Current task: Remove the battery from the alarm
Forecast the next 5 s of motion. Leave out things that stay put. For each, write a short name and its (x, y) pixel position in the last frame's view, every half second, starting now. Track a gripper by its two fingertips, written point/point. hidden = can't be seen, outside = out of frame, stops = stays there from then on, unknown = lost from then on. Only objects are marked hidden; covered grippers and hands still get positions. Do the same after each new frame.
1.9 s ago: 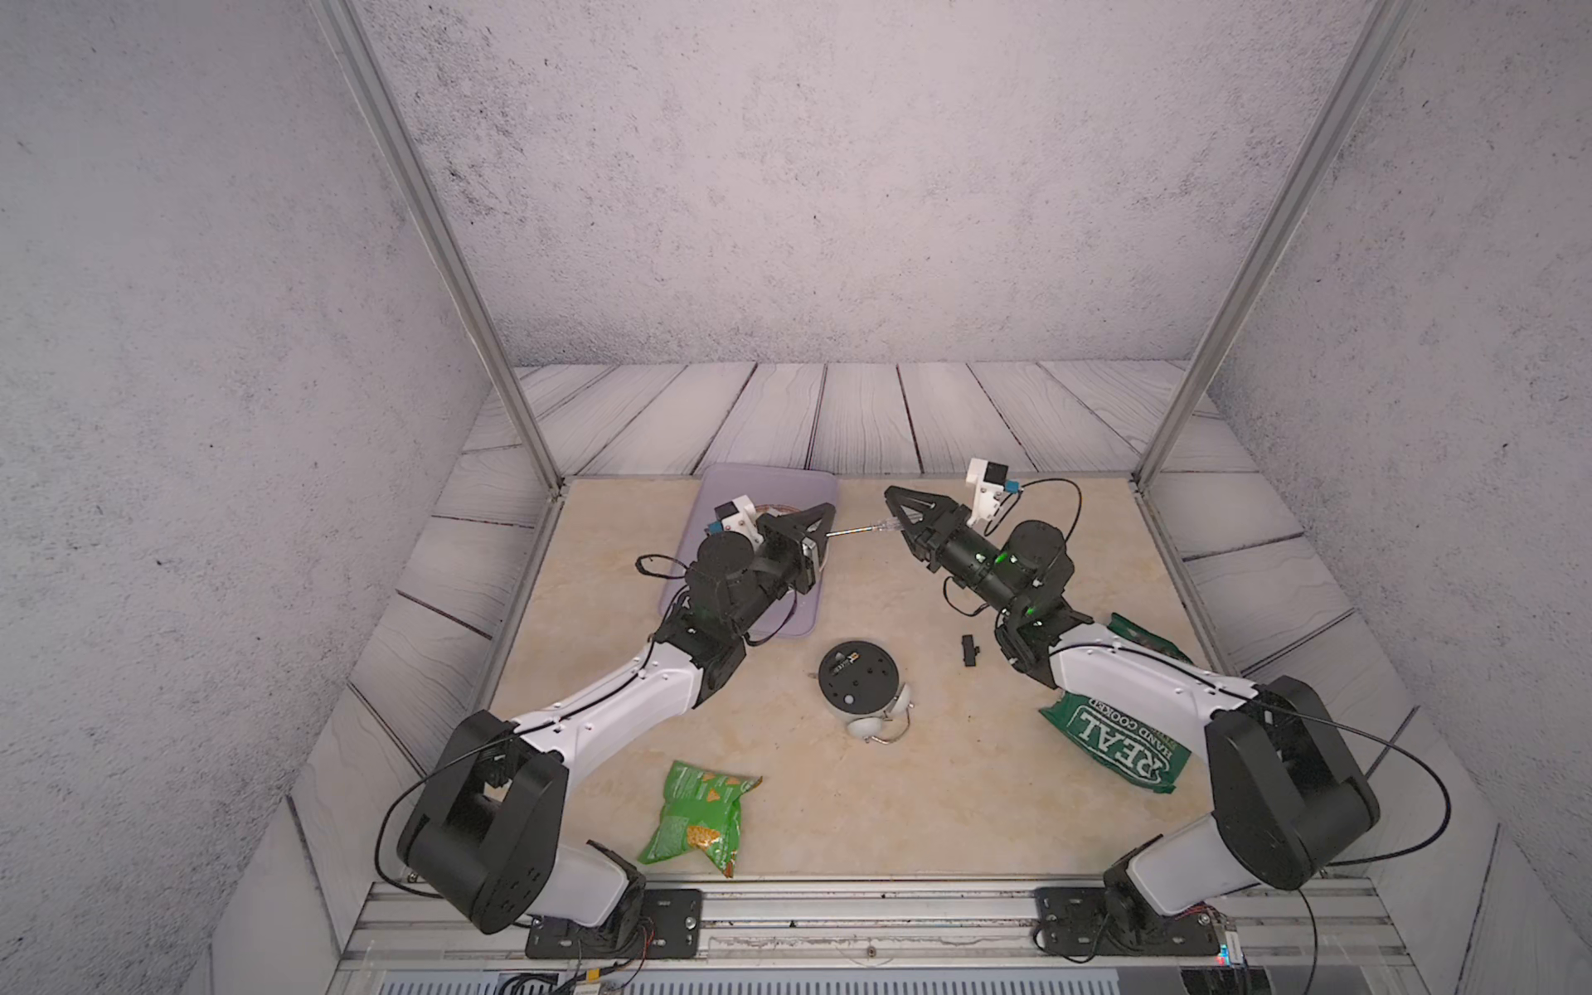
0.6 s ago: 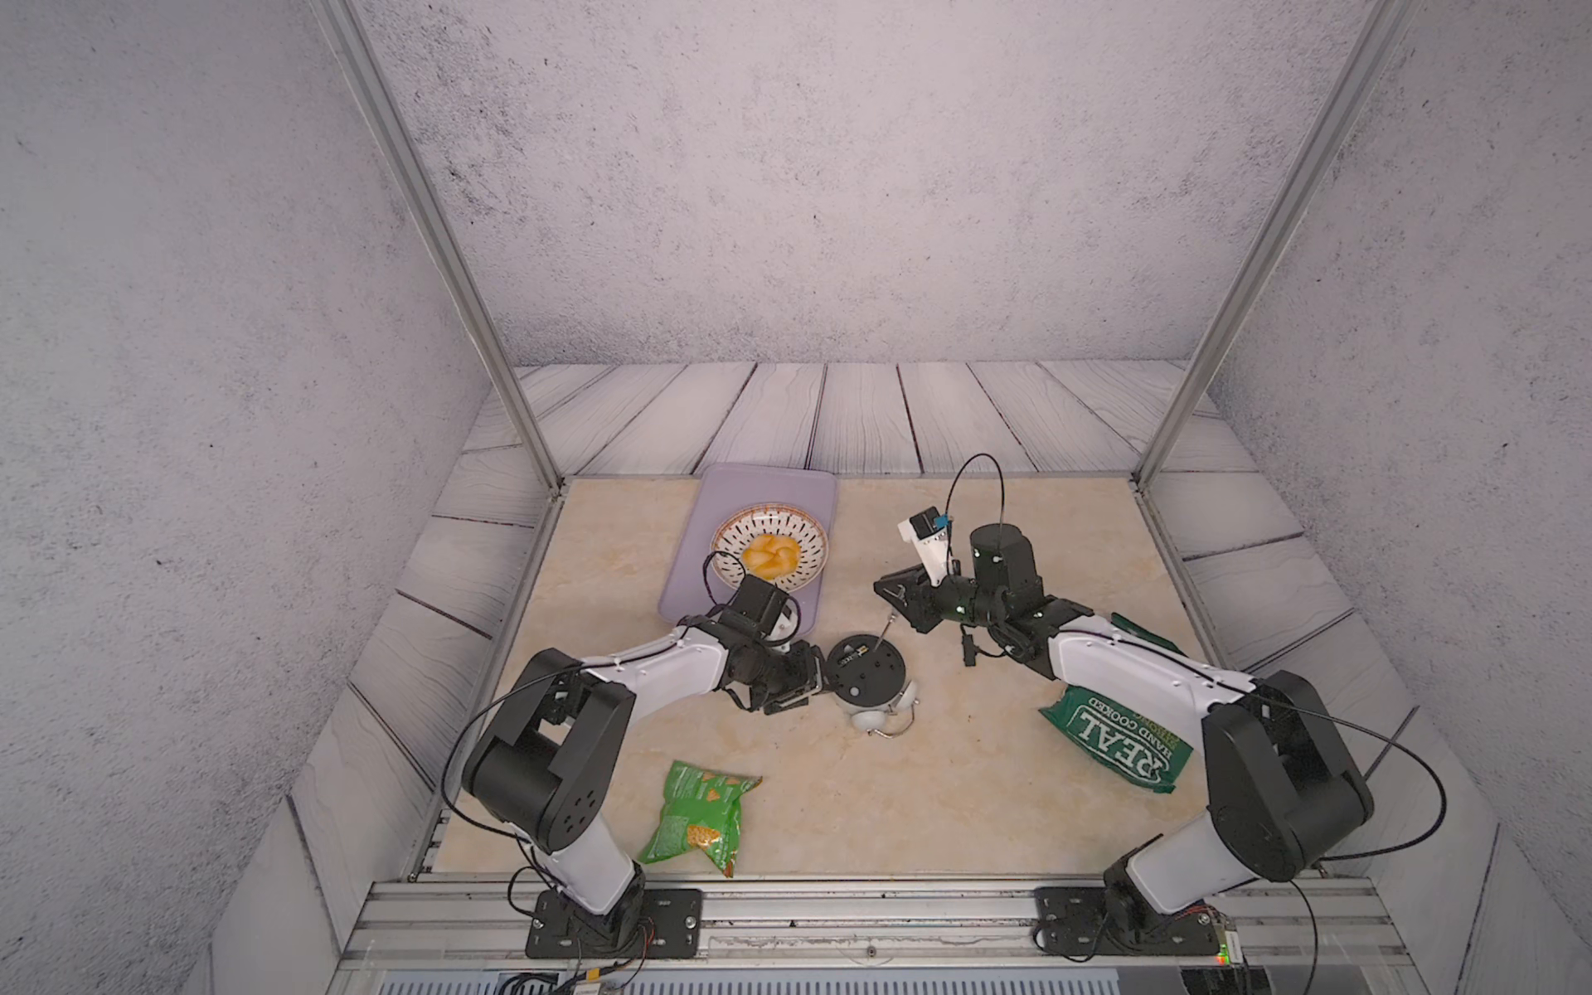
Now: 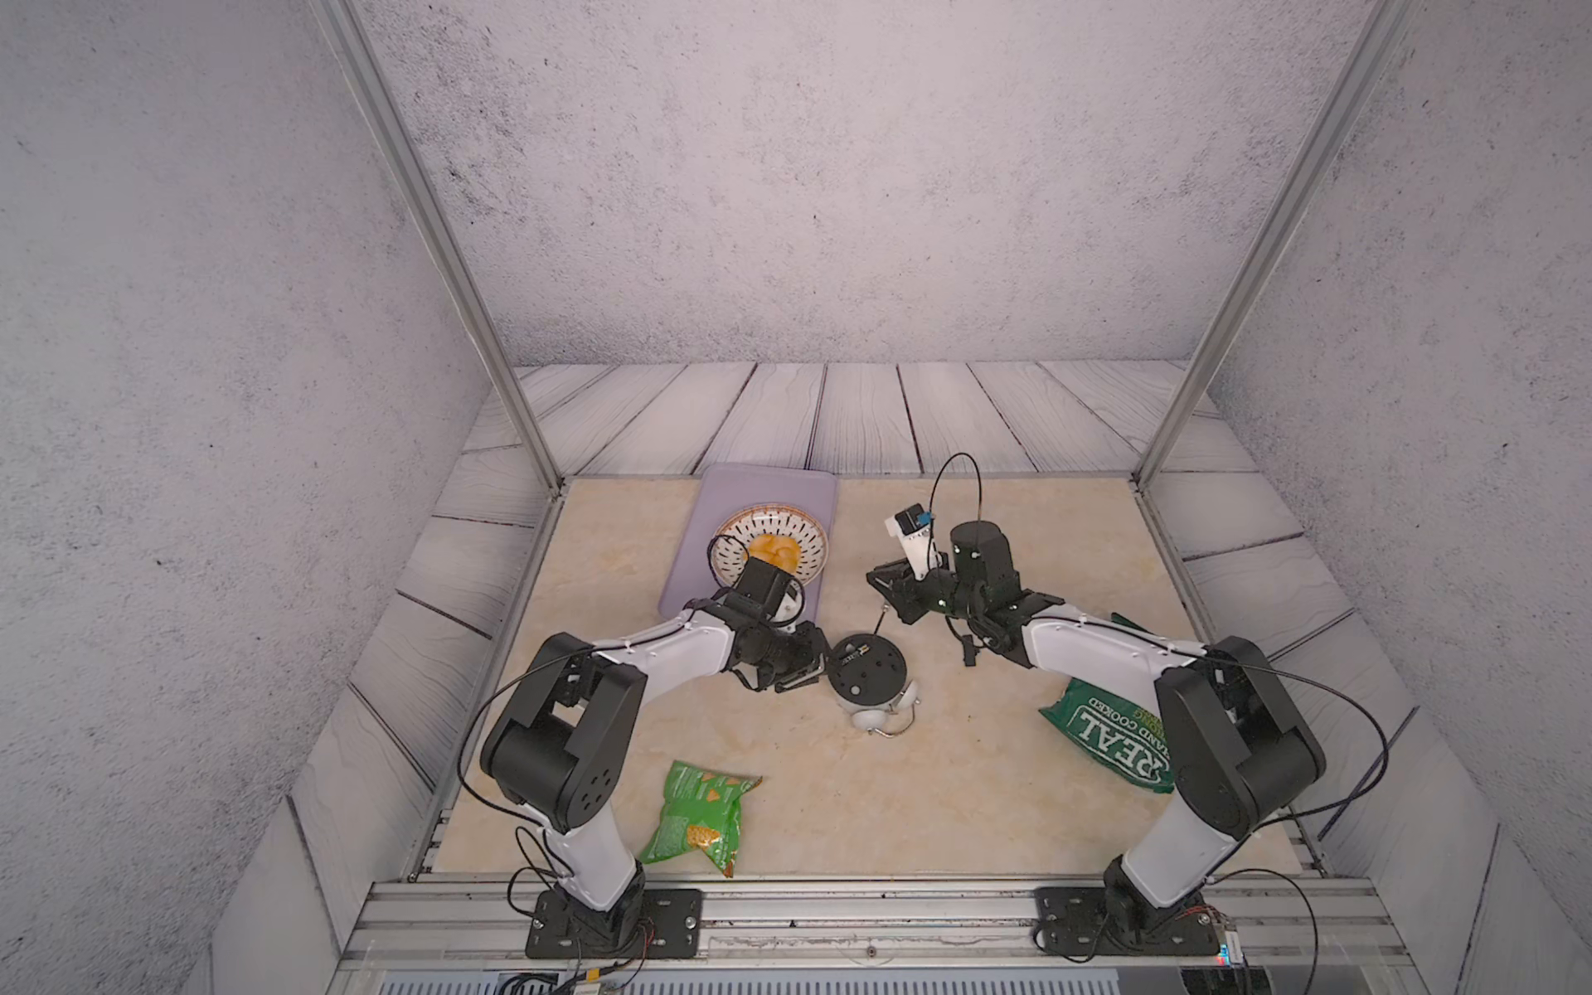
clear-handled screwdriver: (881, 617) (881, 615) (883, 615) (892, 616) (884, 609) (896, 593) (900, 598) (892, 615) (876, 622) (860, 629) (851, 632)
robot's right gripper: (868, 577)/(874, 573) (864, 579)/(870, 575) (865, 587)/(871, 583) (871, 587)/(877, 583) (895, 570)/(899, 571) (886, 561)/(888, 561) (933, 556)/(937, 556) (875, 578)/(882, 574) (834, 594)/(841, 589) stops

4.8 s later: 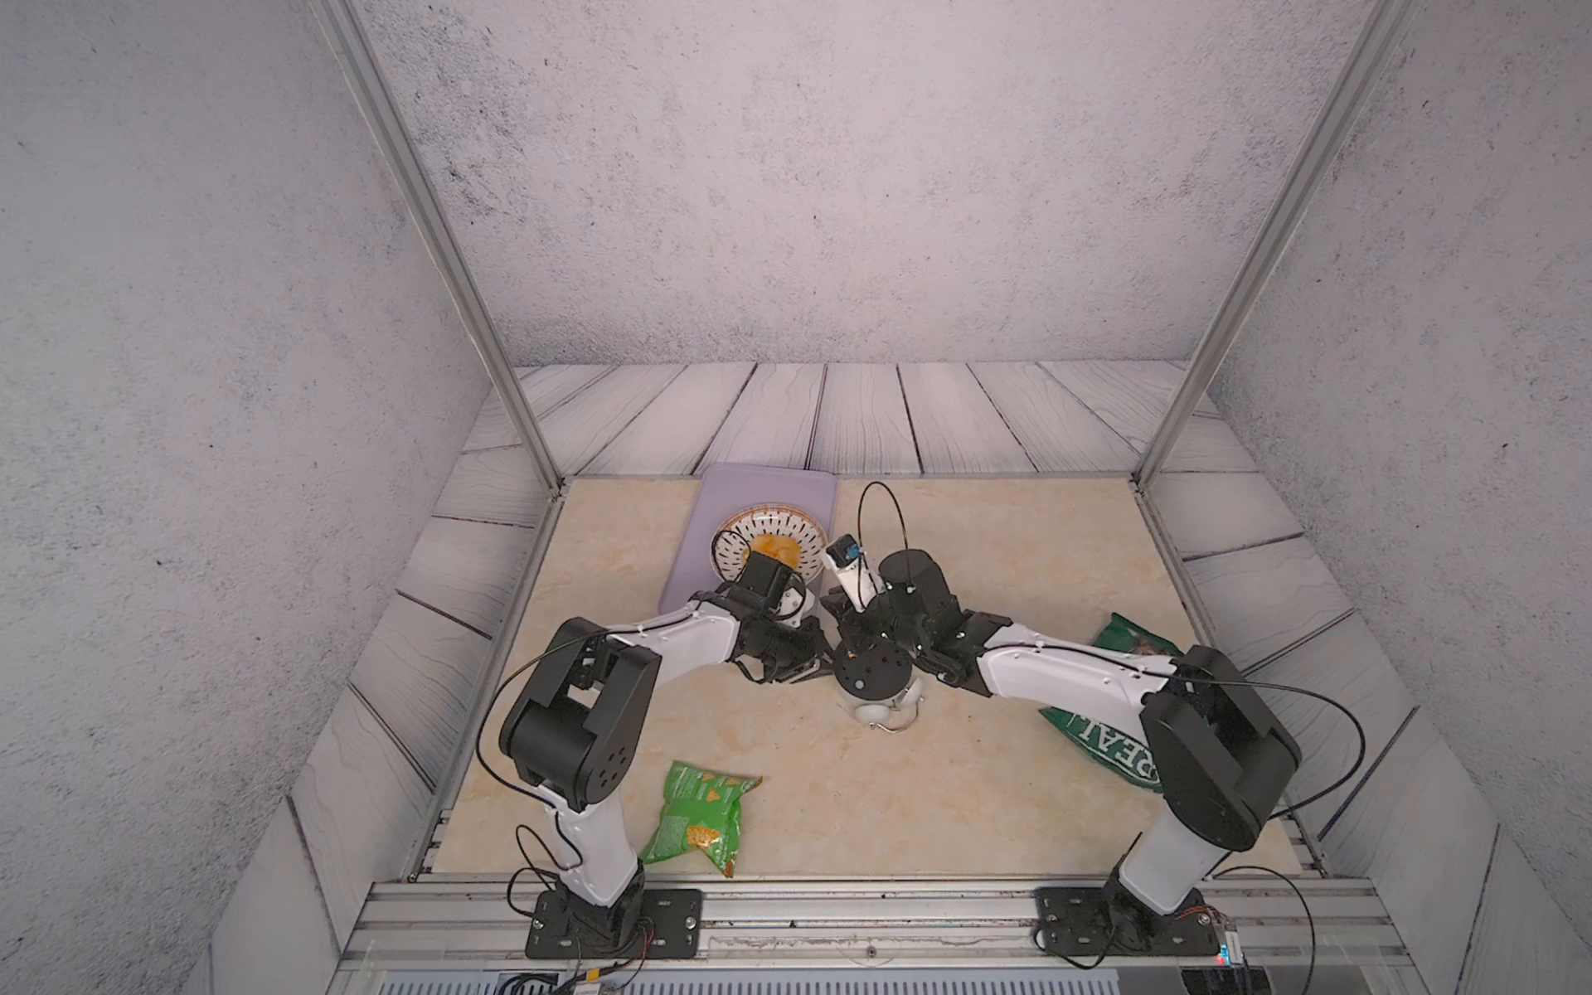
clear-handled screwdriver: (851, 632) hidden hidden hidden (994, 630) (1008, 663) (1017, 684) (1012, 716) (1005, 729) stops
black and gold battery: (861, 647) (857, 647) (854, 647) (853, 647) (853, 647) (854, 645) (856, 639) (776, 684) (786, 701) stops
robot's left gripper: (831, 670)/(839, 666) (832, 667)/(837, 665) (822, 671)/(831, 667) (813, 645)/(840, 645) (857, 626)/(873, 641) (862, 635)/(875, 648) (864, 634)/(869, 640) (779, 673)/(787, 676) (783, 695)/(798, 697) (768, 686)/(805, 688) (763, 698)/(806, 697)
robot's right gripper: (825, 599)/(832, 593) (854, 575)/(862, 568) (897, 576)/(905, 570) (916, 572)/(925, 569) (995, 585)/(1003, 585) (1005, 613)/(1014, 613) (1013, 640)/(1021, 641) (1005, 682)/(1013, 684) (1016, 684)/(1043, 688) (900, 622)/(926, 610) (856, 645)/(876, 630)

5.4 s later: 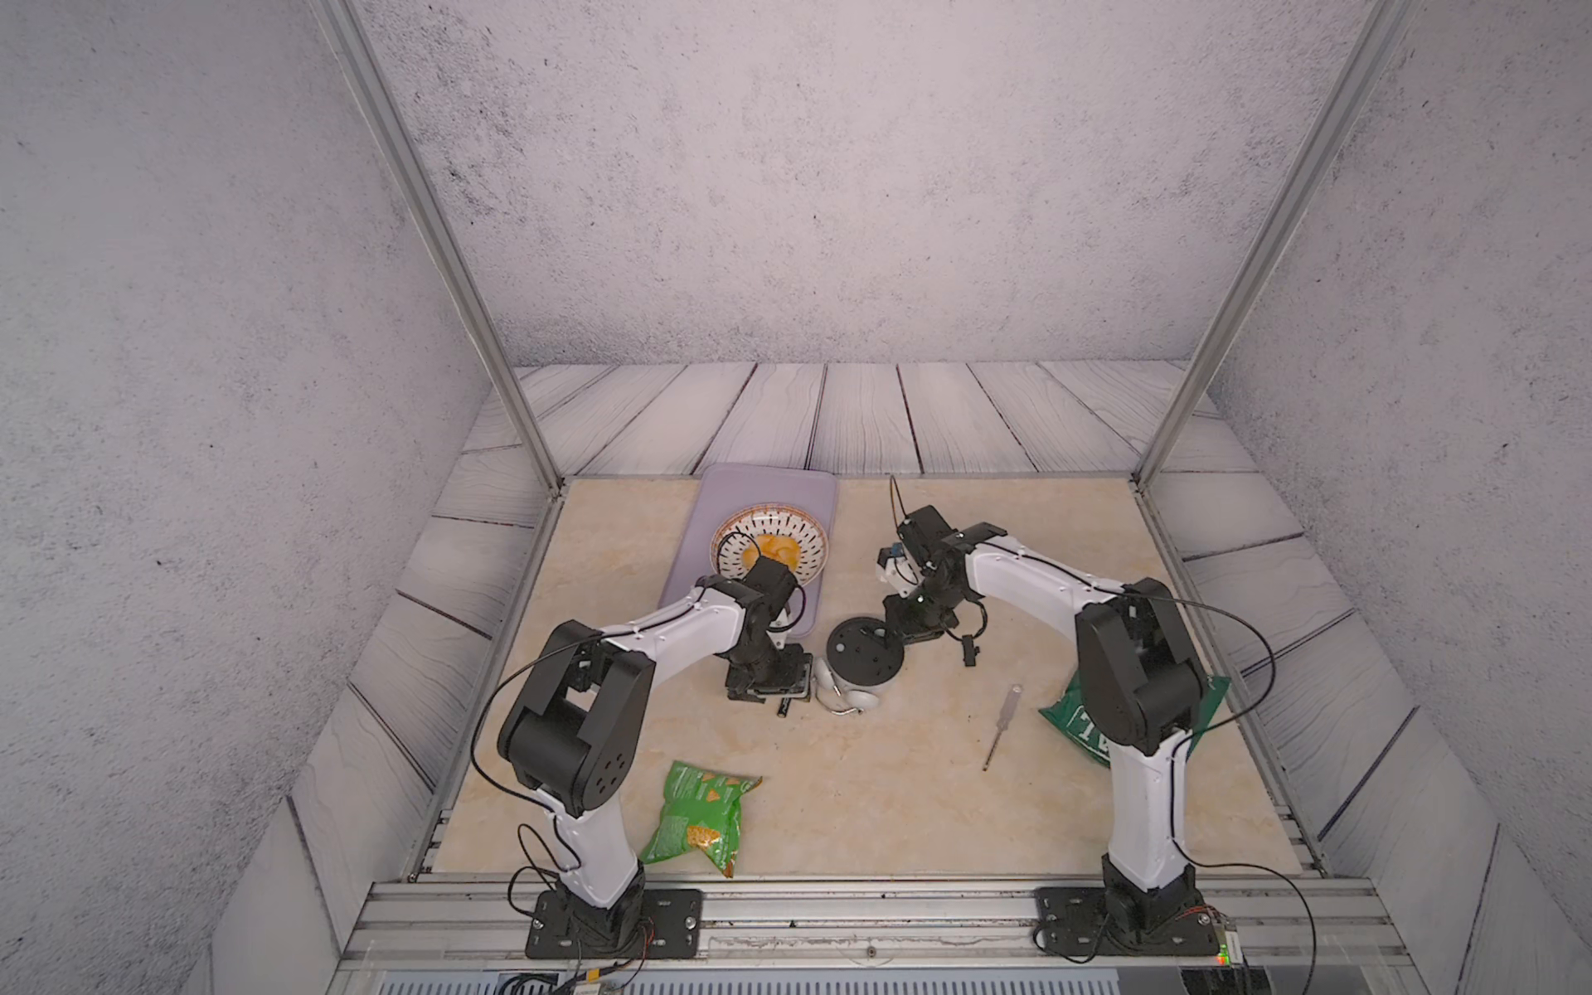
black battery cover: (970, 649) hidden (970, 649) (970, 649) (968, 651) (966, 654) (961, 654) (972, 634) (953, 635) (918, 643) (896, 655)
robot's left gripper: (765, 699)/(808, 698) (770, 690)/(814, 688) (781, 669)/(830, 665) (801, 660)/(858, 661) (806, 656)/(863, 658) (812, 657)/(868, 659) (811, 657)/(868, 659) (828, 654)/(886, 667) (815, 655)/(873, 676) (804, 655)/(863, 674) (822, 658)/(865, 662)
robot's right gripper: (888, 644)/(899, 642) (914, 657)/(935, 670) (970, 637)/(992, 646) (980, 645)/(986, 649) (972, 644)/(977, 648) (971, 648)/(976, 652) (966, 651)/(968, 652) (981, 627)/(982, 627) (965, 631)/(966, 632) (920, 638)/(921, 639) (906, 649)/(907, 649)

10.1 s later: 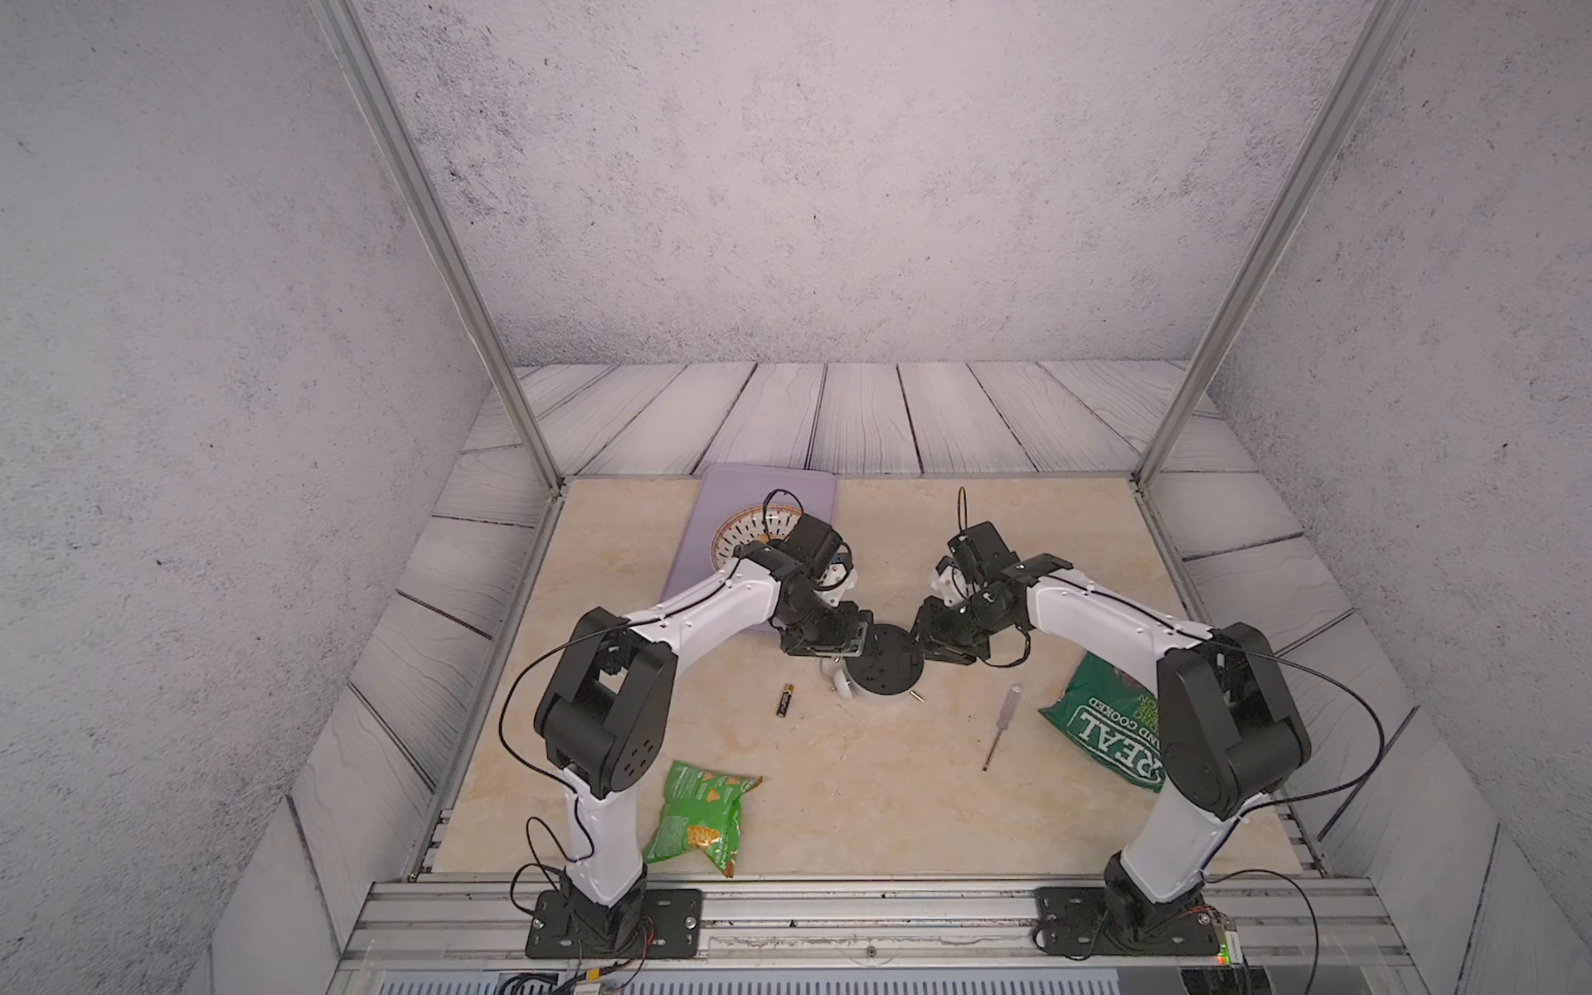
robot's left gripper: (831, 653)/(875, 654) (833, 664)/(875, 664) (833, 664)/(875, 659) (812, 651)/(826, 647) (819, 662)/(821, 662) (825, 642)/(827, 641) (830, 637)/(832, 636) (841, 645)/(842, 644) (829, 628)/(852, 614) (743, 606)/(800, 601) (726, 623)/(789, 620)
robot's right gripper: (905, 648)/(926, 656) (903, 646)/(921, 654) (903, 653)/(914, 658) (905, 631)/(934, 633) (896, 660)/(927, 655) (871, 720)/(902, 670) (847, 676)/(882, 638) (847, 651)/(880, 623) (866, 664)/(893, 637) (878, 633)/(904, 626) (852, 624)/(872, 632)

